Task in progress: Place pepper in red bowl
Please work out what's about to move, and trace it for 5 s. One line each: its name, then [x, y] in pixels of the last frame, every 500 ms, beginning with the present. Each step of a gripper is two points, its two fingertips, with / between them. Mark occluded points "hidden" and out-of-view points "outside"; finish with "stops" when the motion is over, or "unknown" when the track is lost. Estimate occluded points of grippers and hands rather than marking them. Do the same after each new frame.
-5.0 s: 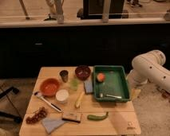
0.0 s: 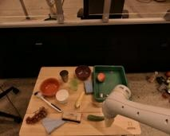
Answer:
robot's right gripper: [107, 125]/[99, 104] [105, 128]/[98, 107] [103, 130]/[97, 109] [102, 131]/[96, 110] [100, 132]/[94, 111] [100, 132]/[94, 111] [98, 132]/[93, 112] [98, 133]/[93, 112] [98, 134]/[93, 113] [97, 134]/[93, 114] [97, 133]/[93, 115]

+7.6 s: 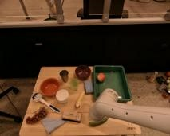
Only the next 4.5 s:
green pepper: [99, 123] [99, 123] [99, 122] [99, 122] [99, 123] [99, 123] [99, 123] [97, 120] [94, 117] [88, 110]
robot's right gripper: [89, 123]/[87, 113] [98, 132]/[93, 110] [98, 134]/[92, 112] [98, 134]/[92, 113] [97, 131]/[94, 115] [96, 124]/[95, 121] [96, 123]/[95, 122] [95, 121]/[95, 120] [90, 116]/[89, 114] [84, 111]/[84, 109]

